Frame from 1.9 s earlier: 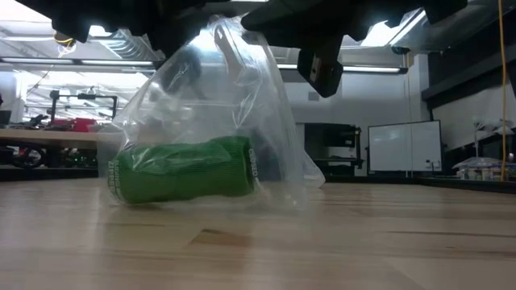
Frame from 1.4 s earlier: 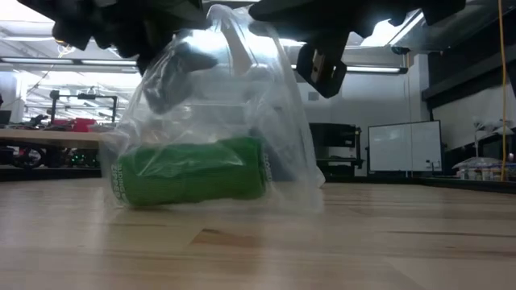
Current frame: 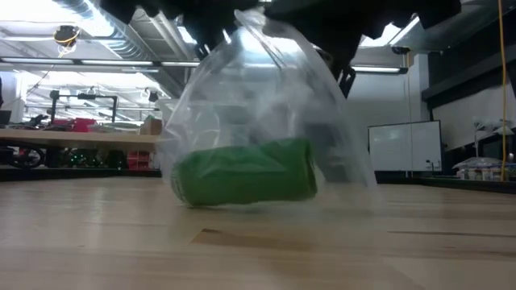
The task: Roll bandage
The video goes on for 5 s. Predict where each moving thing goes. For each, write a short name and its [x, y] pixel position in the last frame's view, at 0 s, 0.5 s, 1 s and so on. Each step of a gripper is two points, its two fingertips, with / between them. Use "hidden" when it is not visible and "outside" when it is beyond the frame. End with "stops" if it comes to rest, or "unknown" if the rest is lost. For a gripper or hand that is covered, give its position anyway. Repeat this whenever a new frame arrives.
clear plastic zipper bag: [264, 131] [254, 118] [244, 109] [244, 108] [242, 108] [250, 112] [251, 122] [226, 128] [231, 122] [225, 114] [217, 111]
rolled green bandage: [244, 173] [230, 162] [218, 154] [218, 153] [215, 154] [221, 157] [221, 164] [196, 166] [202, 162] [196, 158] [190, 156]
robot's left gripper: [257, 2]/outside outside outside outside outside outside outside outside [244, 12]/outside [248, 7]/outside [244, 1]/outside
robot's right gripper: [269, 26]/[269, 31] outside outside outside outside outside outside [250, 16]/[249, 21] outside/[245, 3] outside outside

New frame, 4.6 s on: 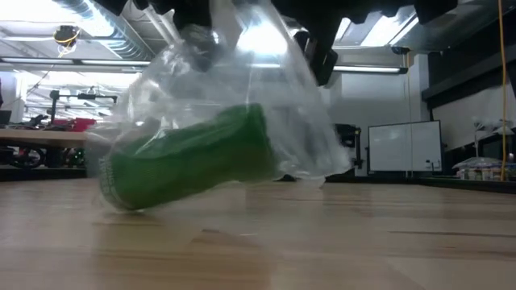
clear plastic zipper bag: [219, 114] [217, 110] [211, 110] [209, 110] [212, 114] [230, 130] [221, 135] [211, 139] [198, 139] [184, 139] [183, 140]
rolled green bandage: [189, 159] [190, 155] [186, 155] [181, 154] [181, 157] [196, 171] [192, 172] [189, 174] [177, 173] [164, 171] [164, 171]
robot's left gripper: [248, 4]/outside outside outside outside outside outside [260, 28]/[260, 28] [228, 42]/[228, 42] [234, 42]/[234, 42] [194, 75]/[194, 75] [204, 71]/[198, 63]
robot's right gripper: outside outside outside outside outside [268, 8]/[268, 14] [244, 43]/[244, 48] [251, 58]/[250, 62] [246, 42]/[246, 46] [230, 72]/[230, 74] [230, 73]/[230, 75]

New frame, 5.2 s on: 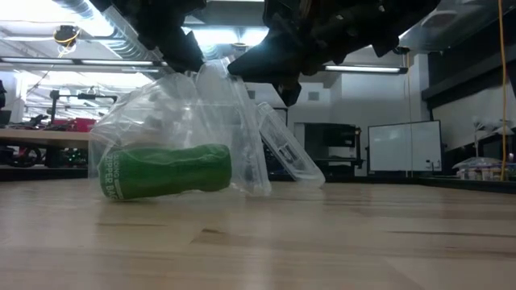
clear plastic zipper bag: [183, 139] [183, 139] [182, 138] [184, 136] [191, 136] [191, 136] [189, 133] [189, 130] [187, 124] [188, 123] [195, 124]
rolled green bandage: [164, 171] [164, 172] [164, 171] [166, 171] [174, 173] [172, 172] [171, 168] [173, 167] [173, 163] [175, 160] [184, 158]
robot's left gripper: [204, 72]/[198, 62] [200, 72]/[197, 63] [195, 66]/[190, 57] [207, 58]/[202, 49] [214, 71]/[209, 62] [219, 58]/[214, 47] [223, 58]/[219, 46] [232, 48]/[228, 36] [228, 51]/[225, 39] [226, 48]/[224, 41] [223, 46]/[223, 46]
robot's right gripper: [230, 73]/[230, 75] [230, 74]/[230, 76] [230, 73]/[230, 75] [224, 58]/[224, 60] [232, 80]/[232, 82] [232, 86]/[233, 88] [225, 65]/[225, 67] [227, 65]/[227, 67] [223, 55]/[223, 57] [220, 46]/[220, 48] [220, 46]/[220, 49]

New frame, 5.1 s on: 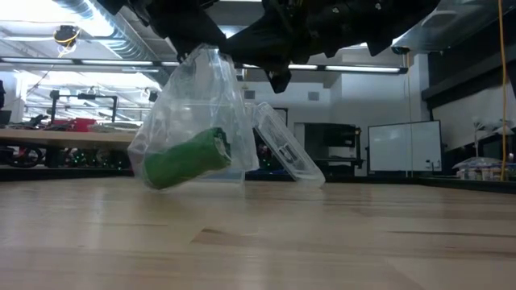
clear plastic zipper bag: [196, 124] [194, 123] [200, 127] [204, 132] [199, 128] [193, 126] [188, 126] [184, 126] stops
rolled green bandage: [186, 158] [184, 157] [189, 162] [193, 168] [188, 164] [182, 162] [177, 162] [173, 163] [171, 163] [170, 162] [174, 160]
robot's left gripper: [223, 46]/[223, 46] [226, 45]/[226, 45] [226, 36]/[226, 36] [227, 24]/[227, 23] [221, 41]/[216, 25] [219, 47]/[211, 30] [215, 40]/[215, 40] [210, 54]/[210, 54] stops
robot's right gripper: [220, 47]/[220, 49] [222, 52]/[222, 54] [224, 53]/[224, 56] [228, 66]/[228, 69] [225, 60]/[225, 62] [221, 49]/[221, 51] [220, 45]/[220, 47] [215, 26]/[215, 39] [215, 31]/[215, 36] [216, 33]/[216, 39] [216, 28]/[216, 44]

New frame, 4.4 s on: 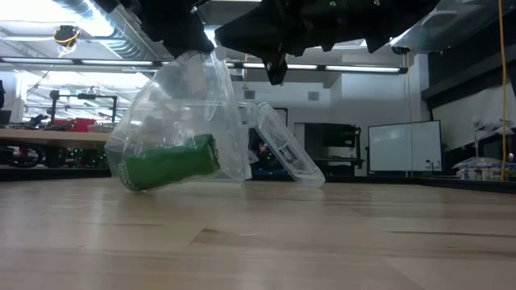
clear plastic zipper bag: [181, 126] [183, 123] [185, 121] [178, 118] [180, 119] [199, 122] [207, 124] [208, 126] [209, 118] [212, 104] [215, 103]
rolled green bandage: [169, 163] [173, 160] [177, 157] [169, 154] [174, 156] [199, 159] [208, 159] [208, 157] [206, 147] [208, 133] [204, 130]
robot's left gripper: [211, 51]/[211, 51] [211, 51]/[211, 51] [214, 43]/[214, 43] [212, 39]/[212, 39] [211, 37]/[211, 37] [215, 22]/[215, 22] [214, 24]/[214, 24] [219, 44]/[219, 44] [219, 40]/[219, 40] [209, 48]/[209, 48] [202, 55]/[202, 54]
robot's right gripper: [216, 34]/[216, 38] [216, 28]/[216, 44] [216, 31]/[216, 43] [216, 35]/[216, 39] [216, 35]/[216, 39] [219, 43]/[219, 44] [218, 45]/[218, 45] [218, 55]/[218, 55] [215, 41]/[215, 41] [212, 25]/[212, 25] [214, 31]/[214, 31]

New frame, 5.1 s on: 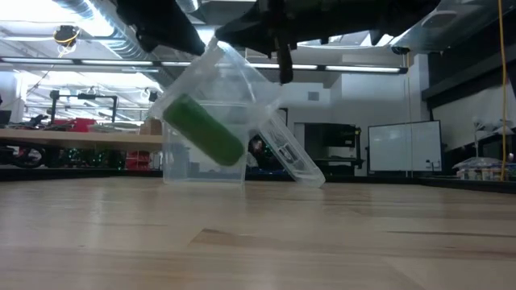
clear plastic zipper bag: [216, 103] [236, 105] [233, 103] [230, 101] [227, 99] [219, 100] [227, 93] [236, 84] [226, 86] [222, 87] [216, 95]
rolled green bandage: [203, 130] [227, 129] [224, 127] [221, 125] [218, 123] [212, 126] [221, 120] [229, 112] [216, 114] [210, 115] [207, 123]
robot's left gripper: [202, 53]/[203, 50] [219, 50]/[223, 45] [220, 69]/[227, 66] [231, 52]/[236, 50] [228, 45]/[234, 43] [222, 34]/[228, 32] [216, 35]/[222, 34] [215, 35]/[222, 33] [218, 34]/[220, 33] [217, 31]/[218, 31] [213, 37]/[214, 37]
robot's right gripper: [217, 36]/[217, 36] [238, 50]/[238, 50] [236, 45]/[236, 45] [227, 39]/[227, 39] [224, 36]/[224, 36] [224, 39]/[224, 39] [220, 28]/[220, 28] [217, 18]/[217, 18] stops

